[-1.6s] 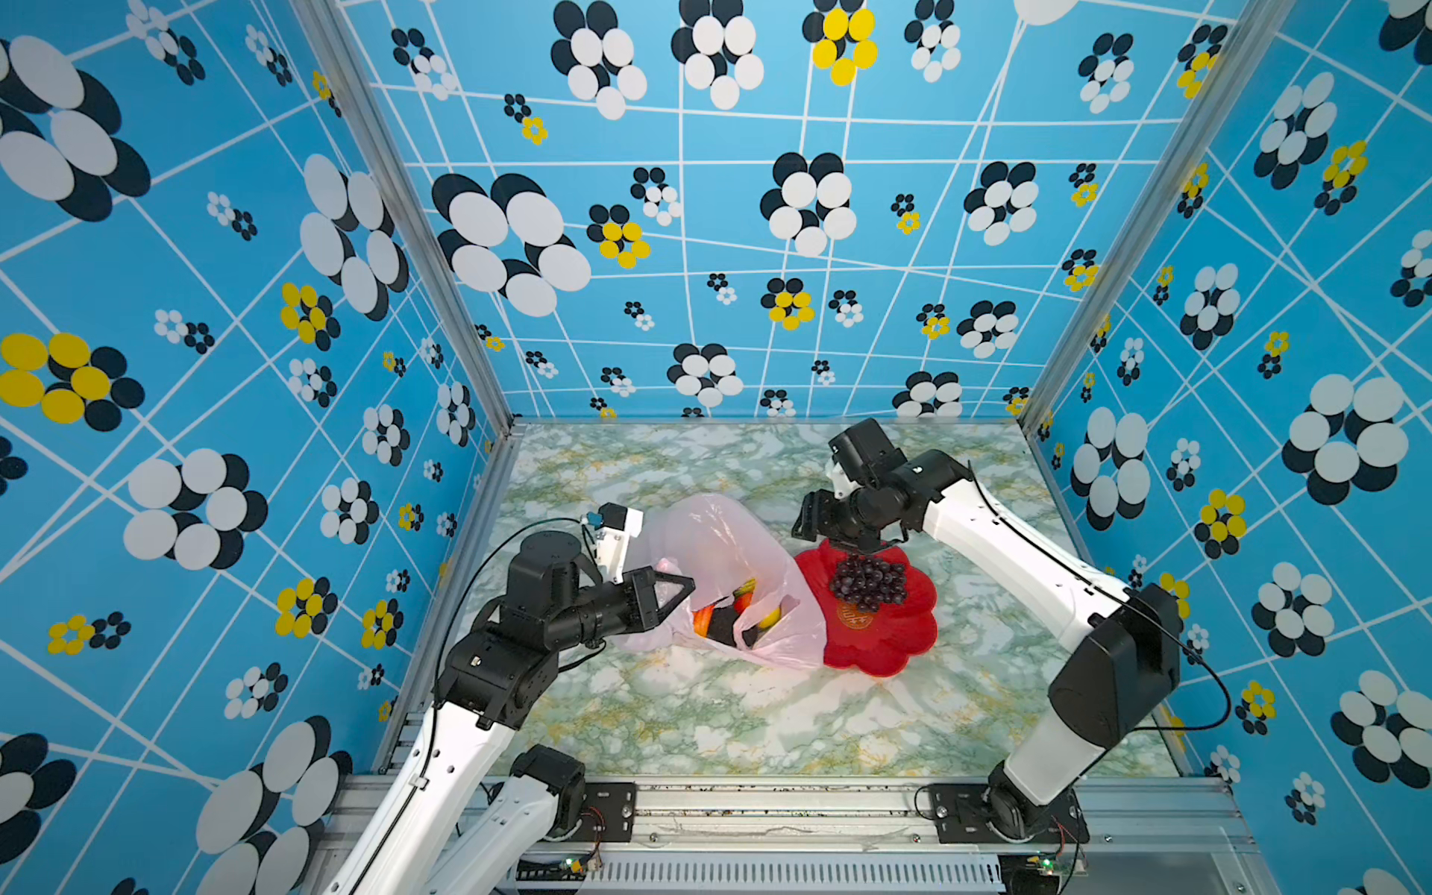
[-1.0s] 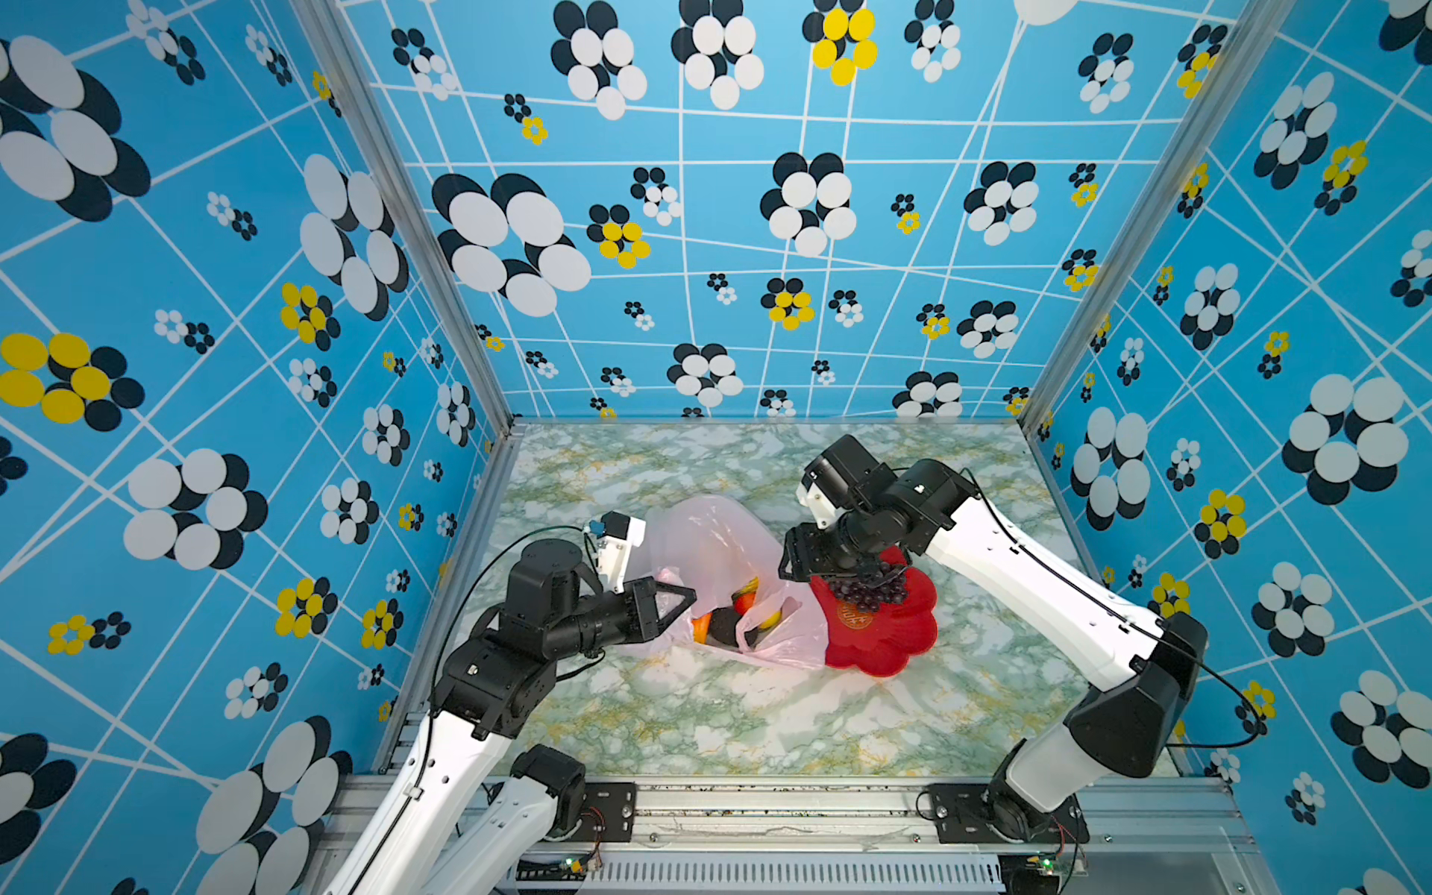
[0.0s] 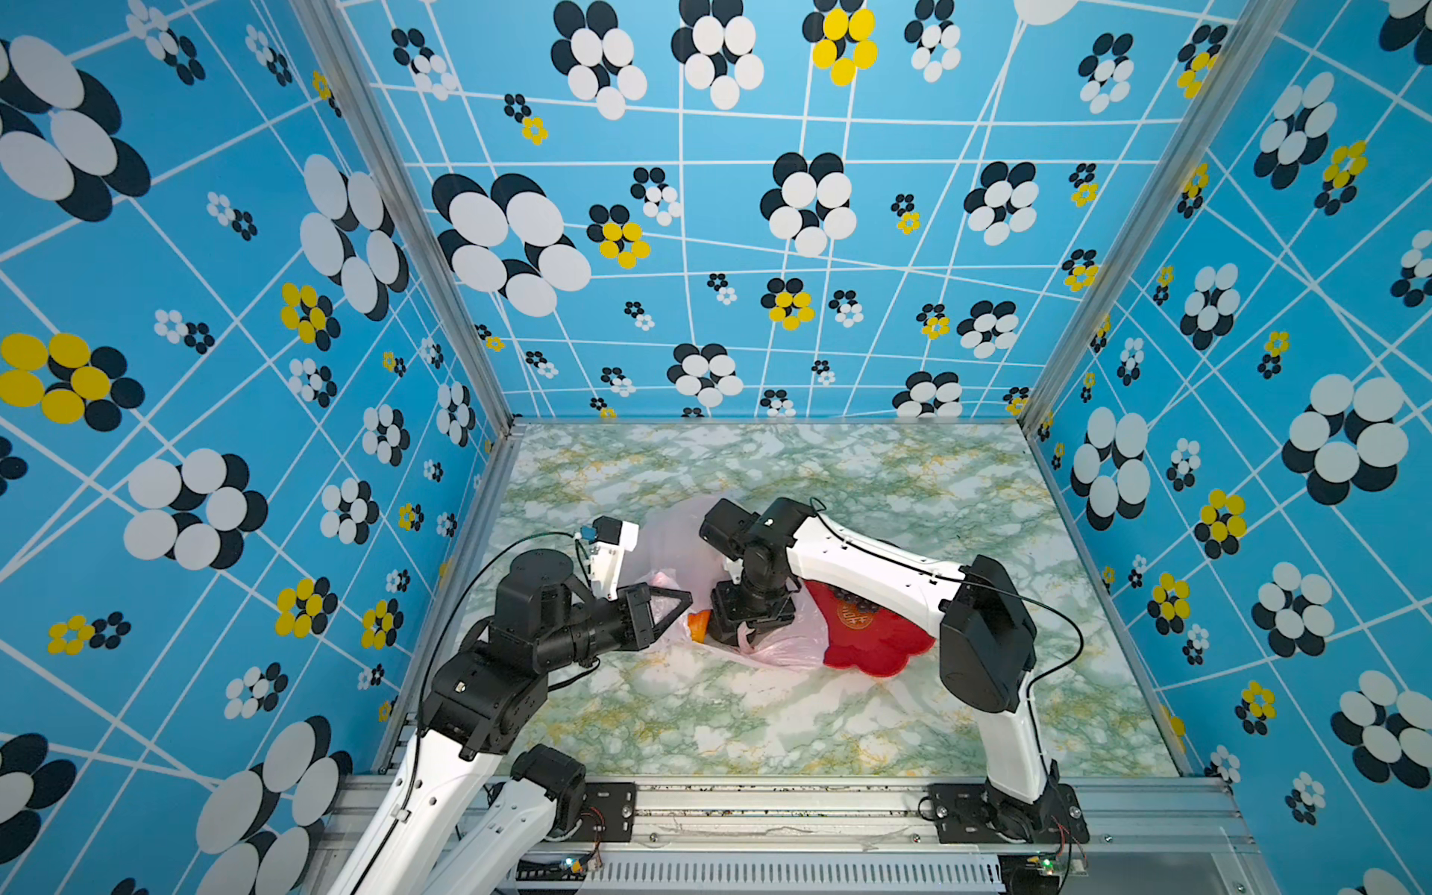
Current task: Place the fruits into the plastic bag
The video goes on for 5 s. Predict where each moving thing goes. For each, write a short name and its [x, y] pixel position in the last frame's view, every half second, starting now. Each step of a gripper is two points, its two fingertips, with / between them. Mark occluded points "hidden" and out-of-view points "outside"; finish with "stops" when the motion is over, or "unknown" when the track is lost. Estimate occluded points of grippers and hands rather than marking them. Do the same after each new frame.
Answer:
dark purple grapes: hidden hidden hidden hidden hidden [866, 582] [866, 582] [866, 582] [859, 588] [859, 575] [812, 590]
robot's left gripper: [694, 598]/[694, 598] [692, 601]/[692, 601] [693, 600]/[693, 600] [698, 571]/[698, 571] stops
robot's right gripper: [722, 636]/[761, 631] [763, 595]/[765, 595] [718, 632]/[719, 632] [739, 508]/[741, 507] [802, 507]/[842, 505] [846, 568]/[905, 575] [839, 577]/[875, 540] [851, 600]/[875, 560] [848, 608]/[863, 590] [841, 582]/[850, 576] [837, 539]/[846, 535]

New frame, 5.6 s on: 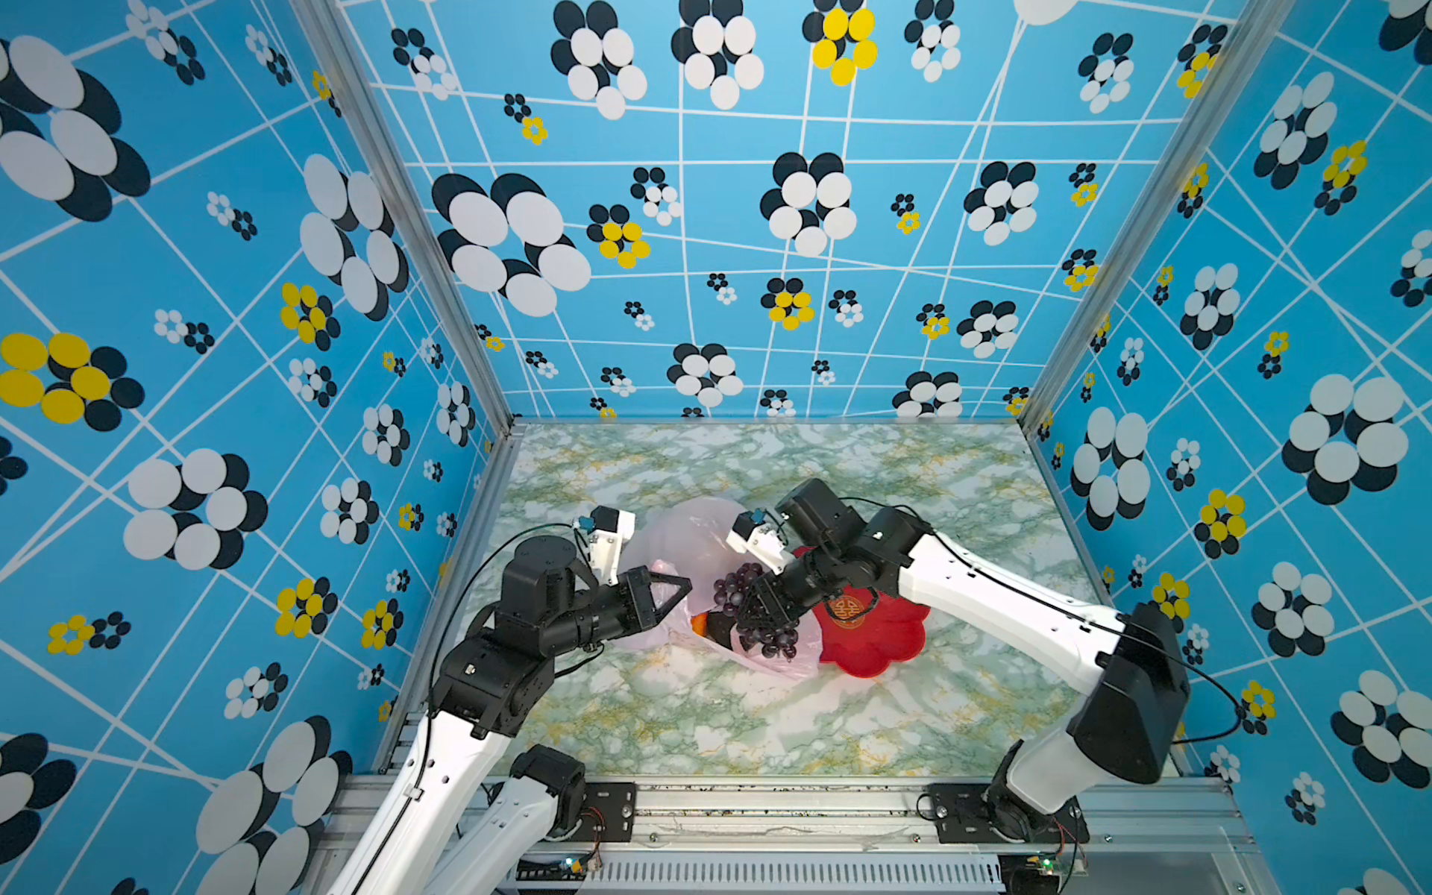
pink plastic bag: [718, 586] [714, 586] [703, 580] [703, 577] [700, 580] [698, 584] [696, 584] [696, 584] [699, 580] [691, 568] [718, 515]
dark purple grapes: [756, 609] [733, 645] [707, 606] [691, 533] [676, 548] hidden hidden hidden hidden hidden hidden
red-orange mango: [703, 622] [698, 618] hidden hidden [687, 615] [682, 613] [681, 613] [682, 617] [684, 610] [685, 597] hidden
robot's left gripper: [692, 584]/[692, 584] [690, 582]/[690, 582] [693, 594]/[693, 594] [696, 596]/[696, 596] [680, 588]/[680, 588] [669, 593]/[669, 593] [666, 609]/[666, 609] [665, 613]/[665, 613] [664, 602]/[664, 602] [668, 548]/[668, 548] [669, 418]/[669, 418]
robot's right gripper: [738, 621]/[746, 617] [715, 663]/[723, 658] [680, 617]/[689, 617] [661, 527]/[669, 531] [647, 562]/[668, 568] [664, 574]/[708, 570] [707, 623]/[744, 617] [694, 622]/[719, 619] [719, 558]/[721, 558] [759, 481]/[761, 481] [753, 380]/[755, 380]

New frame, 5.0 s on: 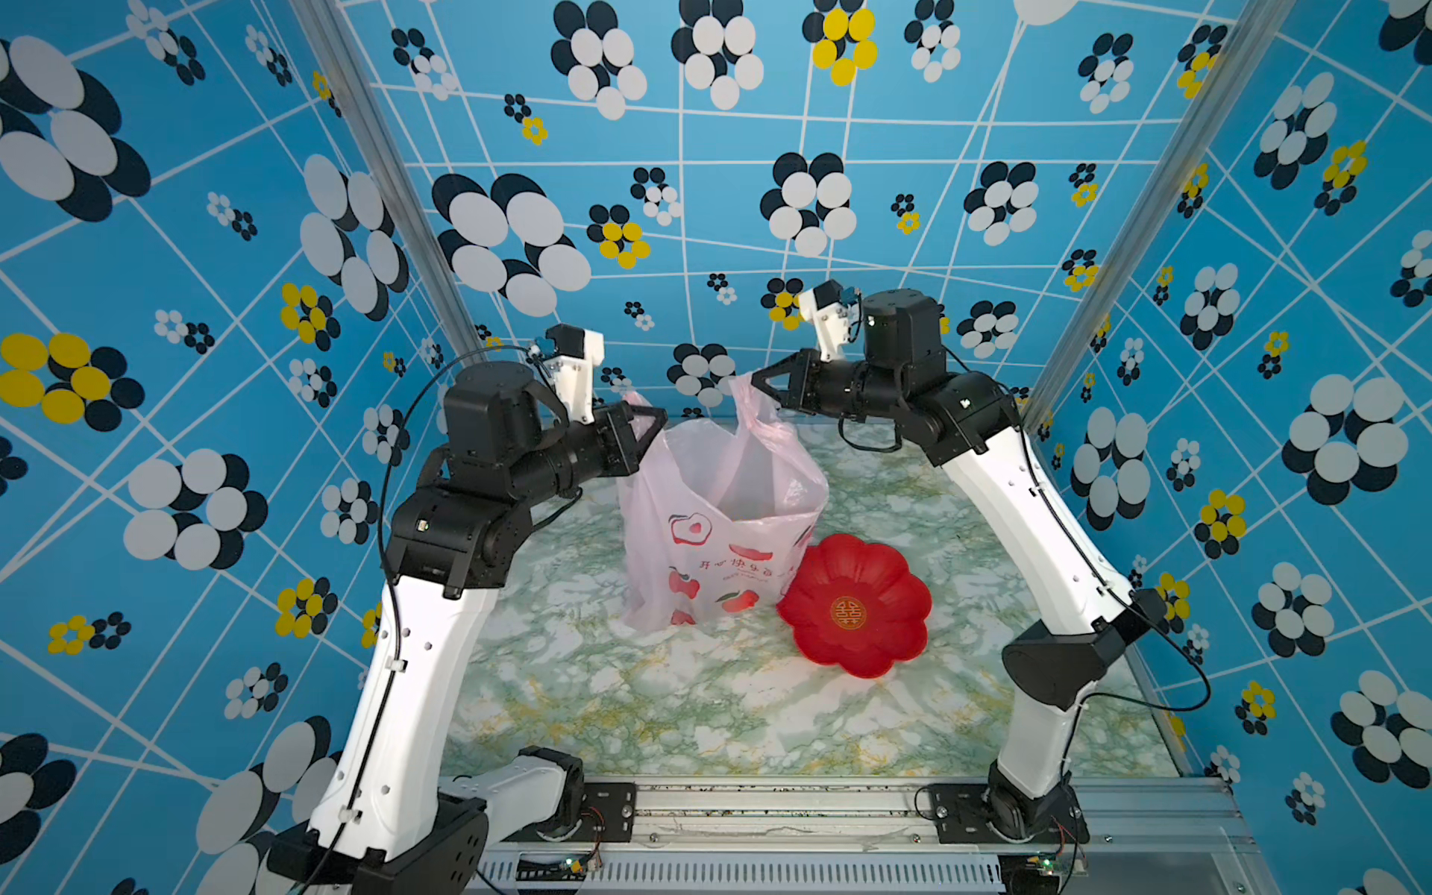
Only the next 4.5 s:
pink plastic bag: [718, 515] [723, 436] [756, 483] [759, 486] [759, 501] stops
round yellow-orange fruit: hidden [745, 456] [774, 494] stops
robot's left gripper: [669, 418]/[669, 418] [662, 364]/[662, 364] [695, 400]/[695, 400] [677, 414]/[718, 399] [604, 470]/[662, 462] [553, 563]/[614, 550] [527, 589]/[590, 570] [507, 573]/[562, 547] [528, 558]/[580, 540] [560, 536]/[612, 531]
robot's right gripper: [753, 380]/[755, 380] [786, 314]/[787, 315] [802, 375]/[803, 376] [837, 361]/[874, 384] [908, 422]/[964, 438] [962, 510]/[1022, 525] [955, 552]/[1017, 567] [937, 545]/[993, 553] stops

